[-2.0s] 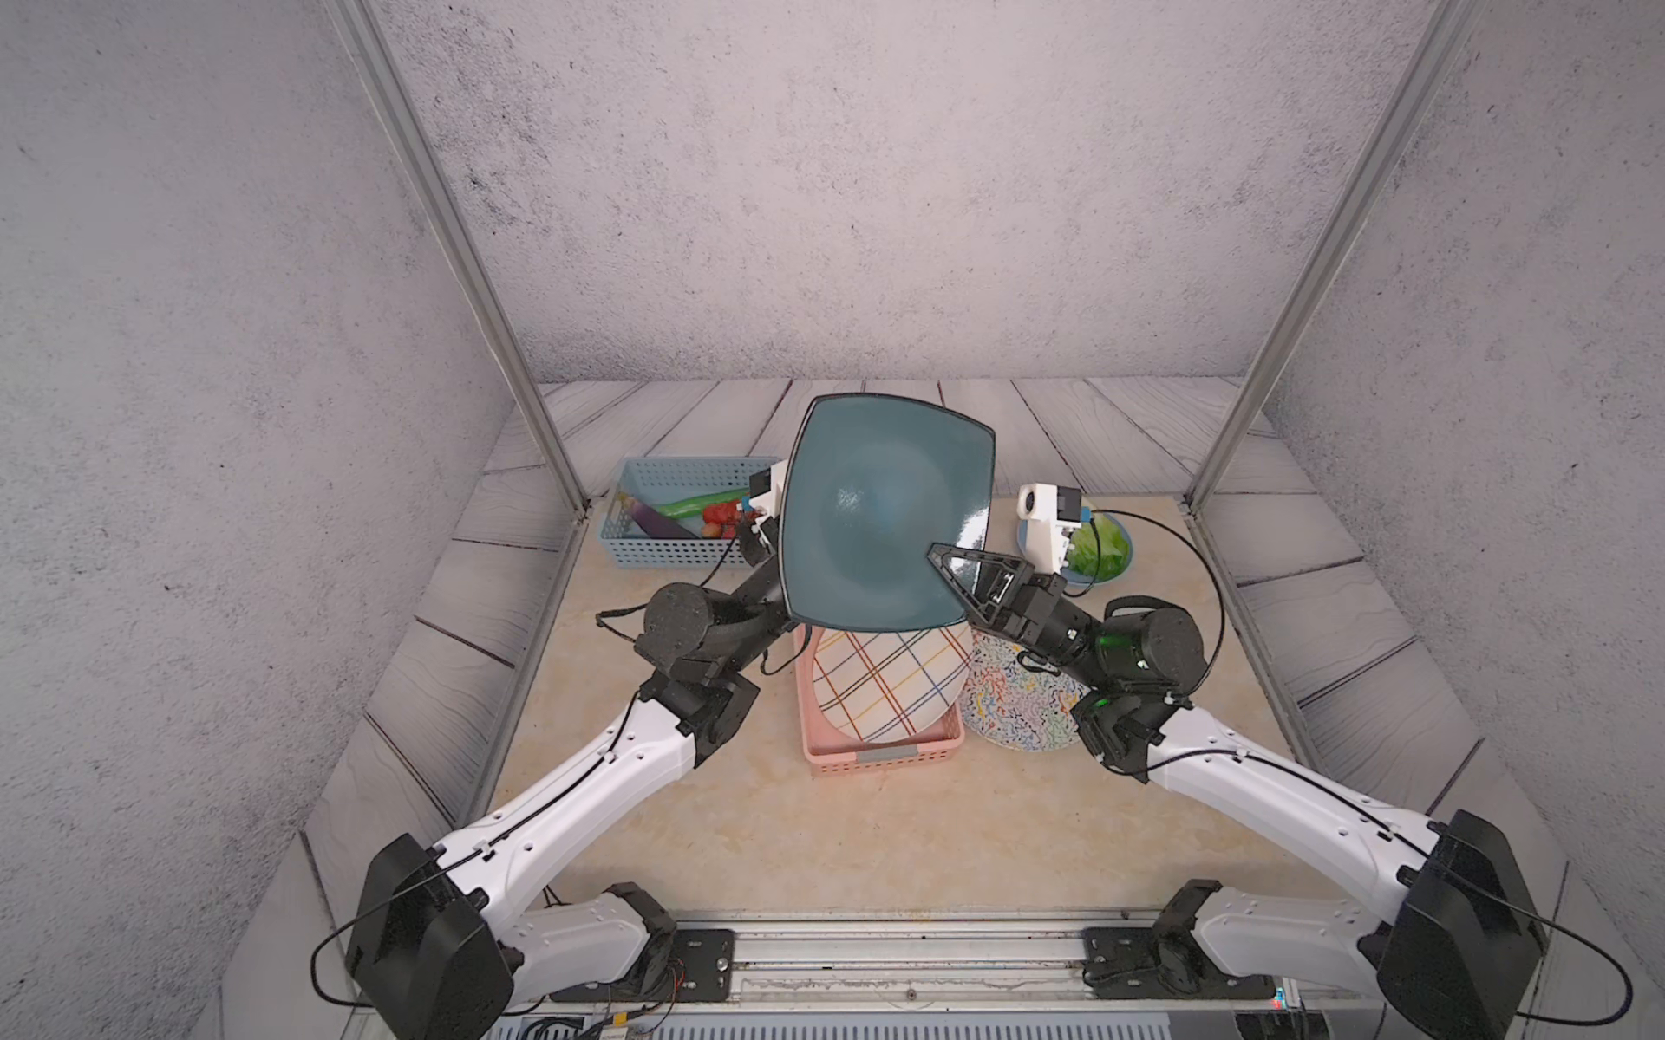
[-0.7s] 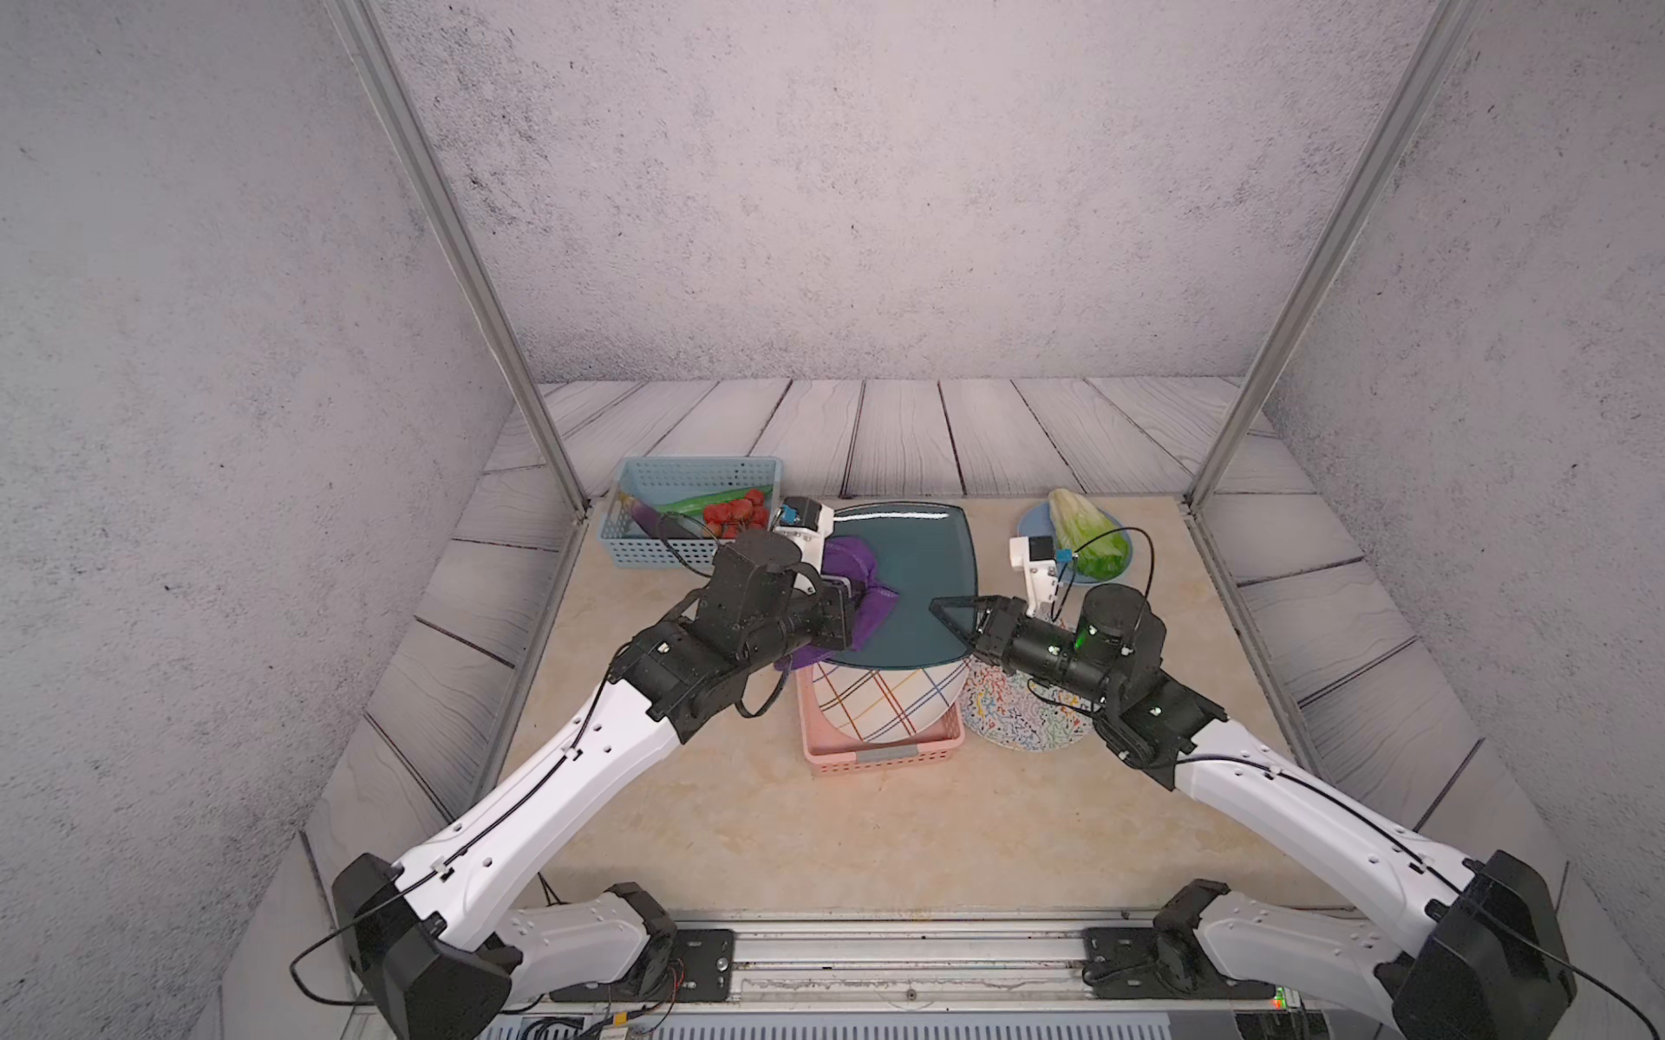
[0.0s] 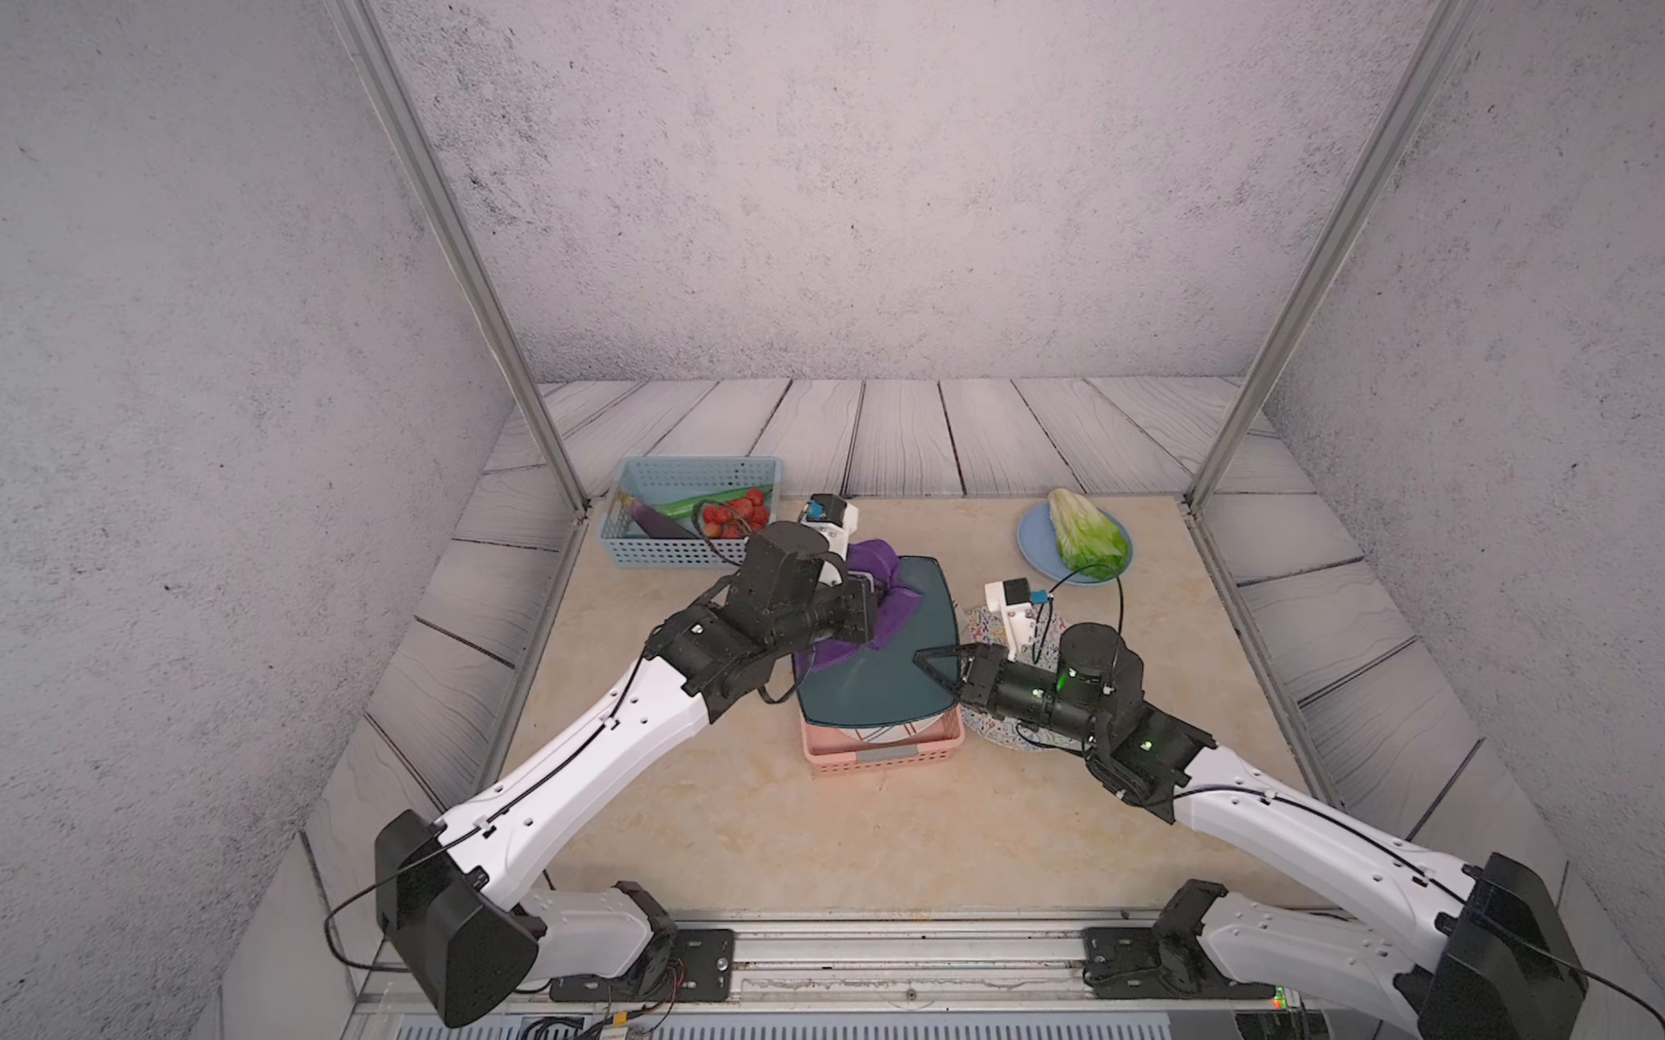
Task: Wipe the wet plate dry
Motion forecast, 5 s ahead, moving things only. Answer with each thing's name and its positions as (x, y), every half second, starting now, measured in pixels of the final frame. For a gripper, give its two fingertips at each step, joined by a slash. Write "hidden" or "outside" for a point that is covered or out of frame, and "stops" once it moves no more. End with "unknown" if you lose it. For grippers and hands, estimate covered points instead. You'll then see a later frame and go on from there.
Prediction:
dark teal square plate: (877, 642) (929, 564) (910, 525) (916, 502) (981, 482) (1089, 599) (1051, 646) (1027, 654) (1019, 658) (1023, 671) (1025, 676)
purple cloth: (864, 601) (795, 563) hidden (852, 575) (810, 581) (774, 622) (761, 678) (761, 694) (750, 705) (740, 725) (750, 730)
robot's left gripper: (877, 587)/(884, 588) (854, 579)/(860, 578) (826, 507)/(824, 503) (857, 511)/(853, 506) (865, 560)/(863, 556) (769, 587)/(772, 583) (767, 654)/(772, 650) (772, 664)/(776, 661) (752, 686)/(757, 682) (741, 702)/(746, 699) (766, 707)/(771, 705)
robot's right gripper: (915, 656)/(916, 657) (936, 621)/(937, 622) (949, 555)/(947, 555) (956, 523)/(954, 524) (982, 511)/(981, 512) (1144, 632)/(1147, 635) (1072, 670)/(1075, 673) (1055, 673)/(1057, 675) (1041, 686)/(1053, 696) (1065, 653)/(1089, 664) (963, 650)/(977, 656)

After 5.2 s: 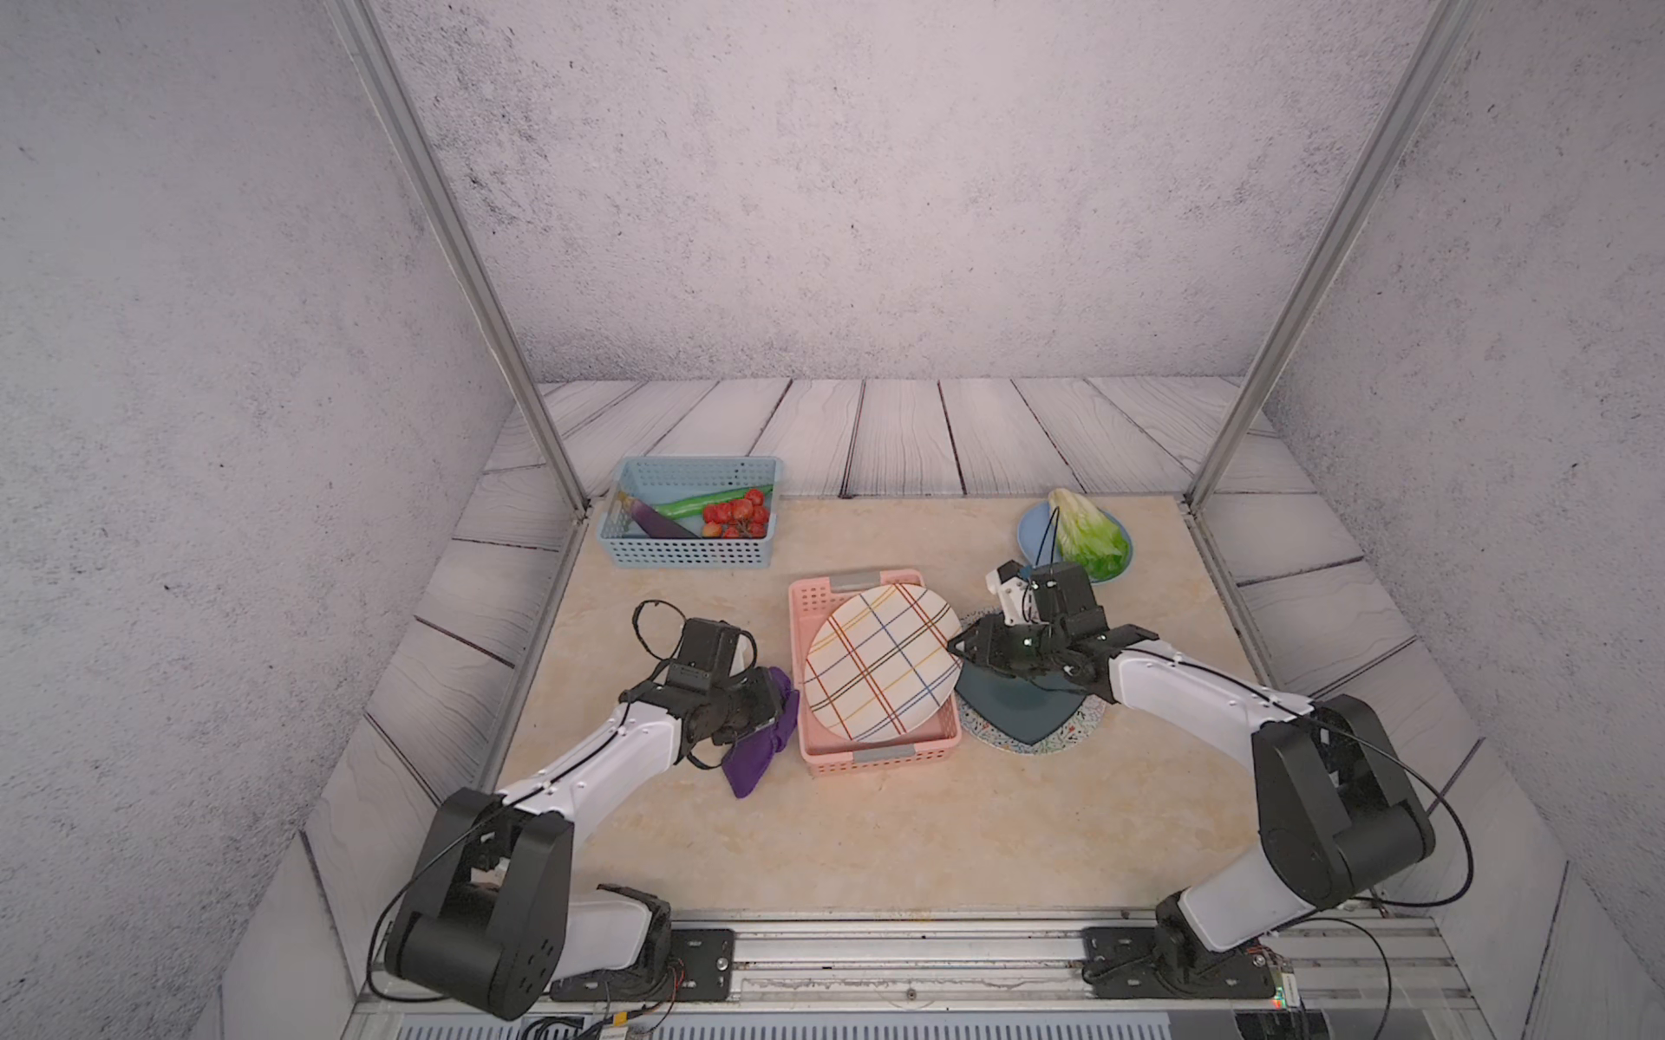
white plaid round plate: (882, 663) (874, 650) (876, 623) (882, 597) (885, 603) (858, 642) (852, 652) (875, 625) (934, 556) (994, 476) (914, 477)
purple cloth: (760, 728) (767, 725) (784, 694) (822, 656) (835, 636) (804, 595) (854, 596) (878, 606) (846, 624) (770, 559) (821, 532)
robot's left gripper: (778, 707)/(783, 704) (796, 707)/(801, 704) (769, 658)/(775, 656) (891, 675)/(897, 675) (830, 624)/(836, 622) (823, 587)/(830, 586) (873, 592)/(880, 592) (829, 553)/(836, 553) (916, 651)/(922, 654) (778, 536)/(779, 532) (821, 482)/(817, 478)
robot's right gripper: (948, 647)/(960, 651) (910, 640)/(925, 647) (918, 638)/(920, 639) (911, 632)/(912, 633) (919, 621)/(920, 622) (893, 670)/(895, 671) (901, 674)/(903, 674) (908, 661)/(909, 662) (933, 611)/(934, 612) (1024, 534)/(1023, 535) (915, 574)/(913, 575)

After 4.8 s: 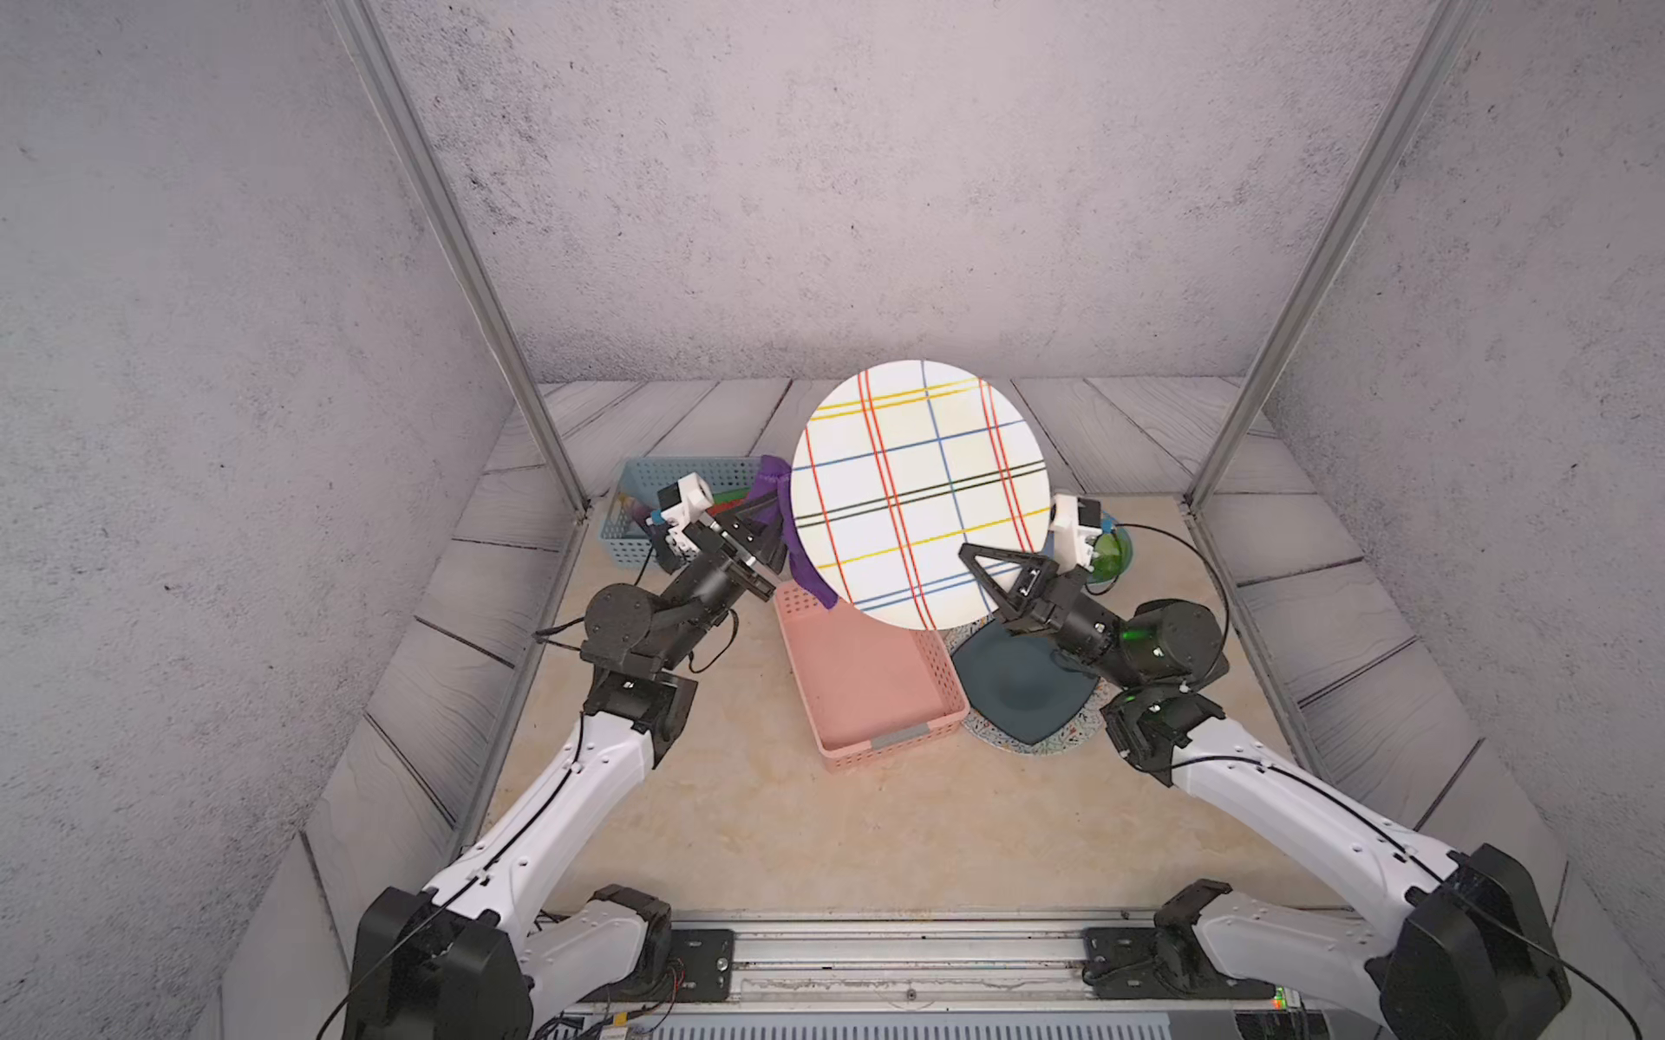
white plaid round plate: (921, 494) (903, 452) (871, 468) (915, 459) (868, 516) (841, 573) (833, 598) (890, 546) (908, 484) (817, 476) (836, 492)
purple cloth: (786, 528) (874, 538) hidden (754, 584) (867, 611) (773, 558) (810, 559) (775, 582) (767, 549) (848, 572) (809, 572)
robot's left gripper: (795, 493)/(792, 489) (852, 497)/(847, 493) (830, 462)/(824, 459) (773, 564)/(776, 564) (892, 613)/(898, 615) (801, 534)/(807, 534) (822, 532)/(829, 532) (785, 571)/(791, 570) (770, 519)/(768, 514) (840, 524)/(834, 521) (751, 442)/(743, 440)
robot's right gripper: (963, 549)/(961, 550) (945, 517)/(943, 518) (919, 532)/(916, 533) (943, 516)/(943, 518) (898, 574)/(899, 575) (870, 622)/(871, 622) (854, 657)/(855, 657) (925, 589)/(925, 590) (952, 542)/(951, 543) (881, 535)/(879, 535) (866, 587)/(865, 587)

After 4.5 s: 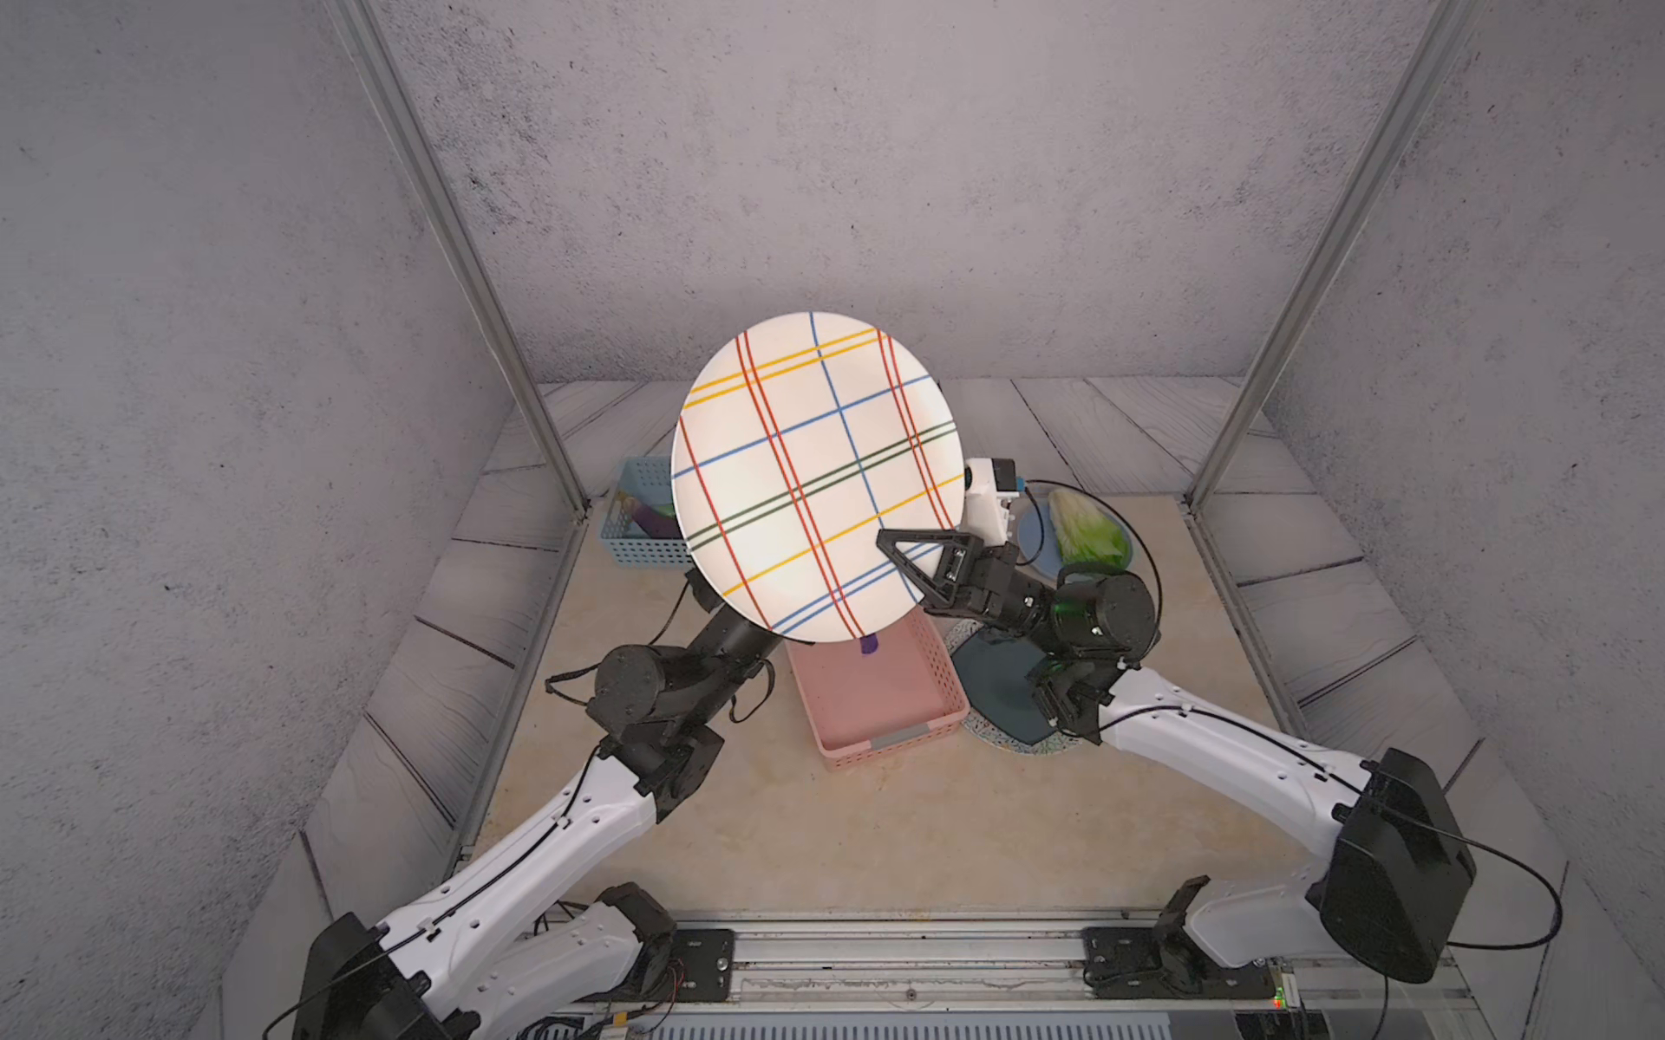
white plaid round plate: (817, 476) (836, 492) (855, 508) (869, 521) (857, 563) (840, 588) (845, 551) (862, 491) (860, 481) (970, 490) (1073, 560)
purple cloth: (848, 572) (809, 572) (770, 572) (821, 591) (890, 581) (861, 552) (853, 548) (869, 552) (879, 554) (731, 556) (726, 602)
robot's left gripper: (840, 524)/(834, 521) (751, 442)/(743, 440) (696, 560)/(696, 560) (839, 582)/(845, 582) (811, 534)/(817, 534) (801, 520)/(807, 519) (752, 524)/(756, 520) (806, 482)/(802, 477) (845, 483)/(841, 479) (781, 496)/(776, 492) (730, 589)/(731, 585)
robot's right gripper: (881, 535)/(879, 535) (866, 587)/(865, 587) (958, 508)/(957, 509) (914, 572)/(915, 572) (897, 608)/(898, 608) (881, 629)/(882, 630) (914, 595)/(915, 596) (919, 559)/(918, 560) (933, 512)/(931, 512) (978, 508)/(976, 508) (1119, 604)/(1119, 606)

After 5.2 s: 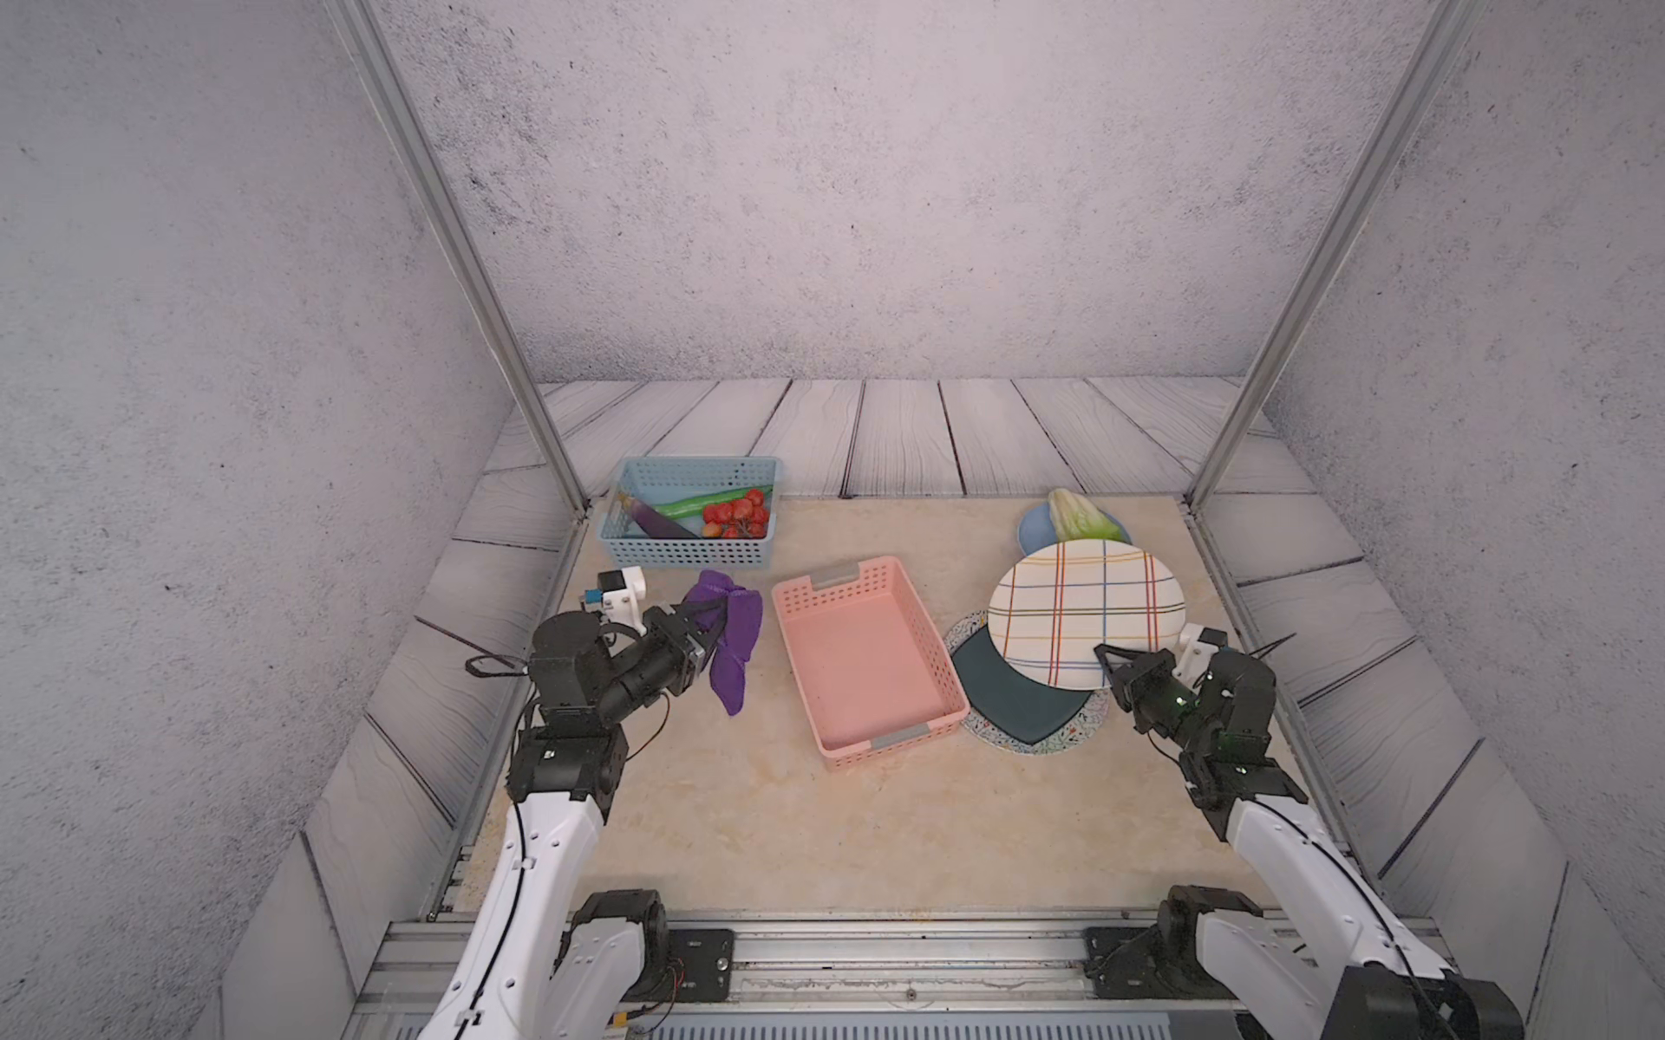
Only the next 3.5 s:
white plaid round plate: (1087, 614) (1050, 638) (1028, 659) (1028, 675) stops
purple cloth: (723, 632) (704, 669) (693, 694) (694, 701) (728, 717) stops
robot's left gripper: (730, 607)/(731, 603) (714, 639)/(717, 635) (695, 672)/(699, 667) (692, 675)/(698, 671) (666, 694)/(730, 667) (603, 693)/(671, 675) (623, 661)/(686, 654) (624, 644)/(688, 635)
robot's right gripper: (1100, 648)/(1100, 650) (1056, 681)/(1057, 683) (1046, 704)/(1054, 718) (1073, 703)/(1097, 736) (1117, 644)/(1161, 675) (1127, 647)/(1183, 670) (1106, 647)/(1171, 660) (1105, 630)/(1170, 641)

